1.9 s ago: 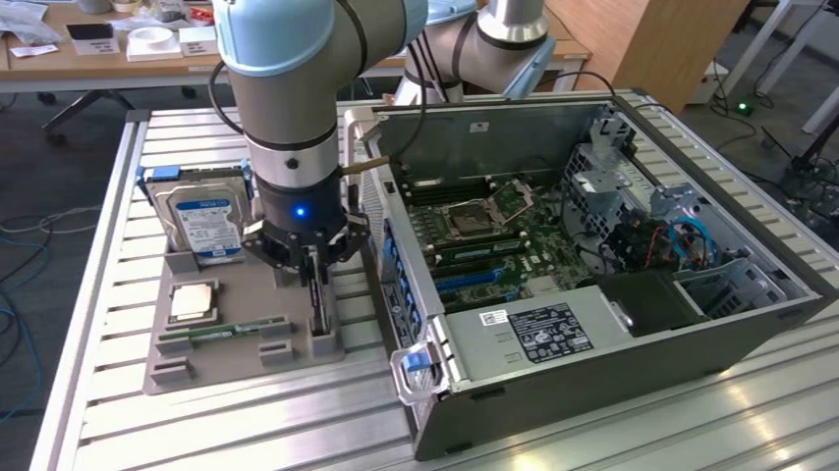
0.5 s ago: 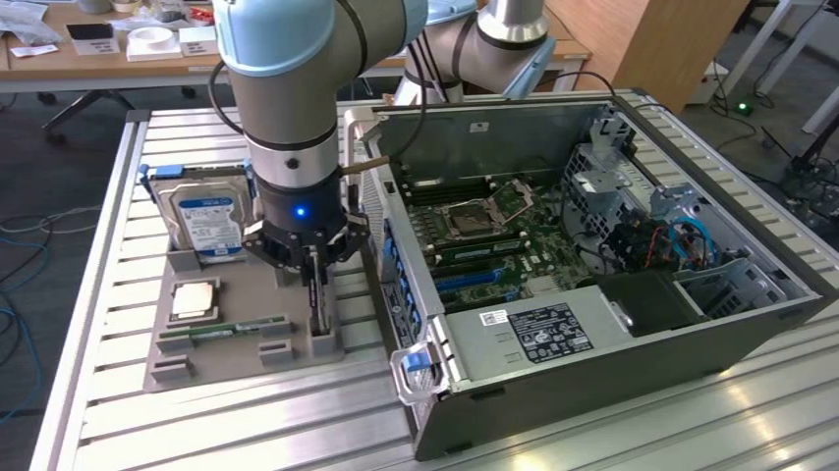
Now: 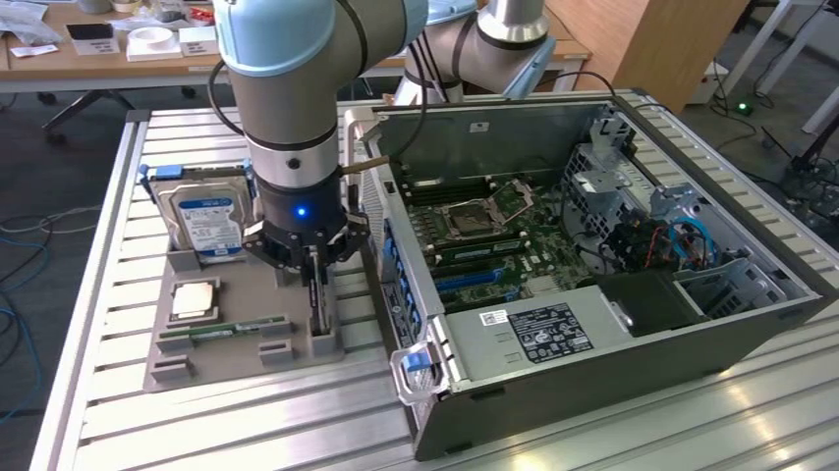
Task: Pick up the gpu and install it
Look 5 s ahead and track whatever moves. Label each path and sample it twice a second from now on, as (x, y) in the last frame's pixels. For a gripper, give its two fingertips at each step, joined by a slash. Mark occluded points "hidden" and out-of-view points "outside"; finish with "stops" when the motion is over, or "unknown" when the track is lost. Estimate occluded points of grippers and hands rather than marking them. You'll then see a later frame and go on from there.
slim graphics card: (316, 276) (316, 276) (316, 276) (316, 276) (316, 272) (315, 267) (315, 265) (315, 263) stops

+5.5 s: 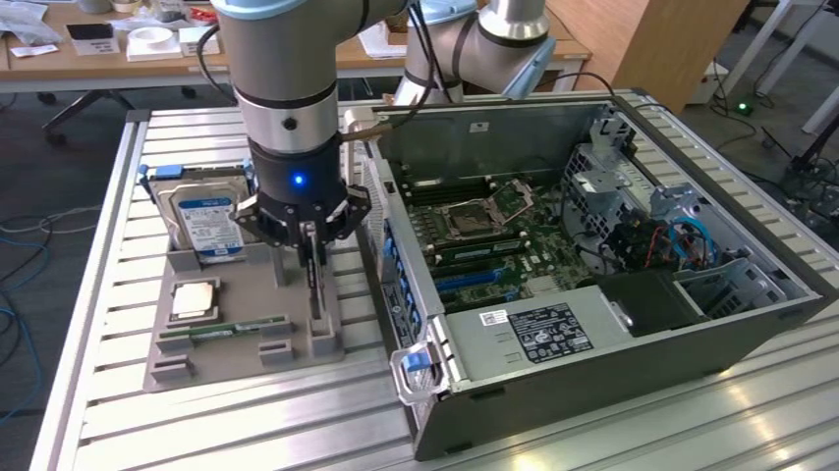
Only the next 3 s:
slim graphics card: (313, 255) (313, 250) (313, 245) (312, 239) (311, 234) (310, 229) (310, 223)
gripper: (320, 259)/(305, 261) (319, 256)/(304, 257) (319, 251)/(304, 253) (318, 247)/(303, 248) (318, 242)/(303, 244) (318, 237)/(302, 239) (317, 232)/(301, 234)

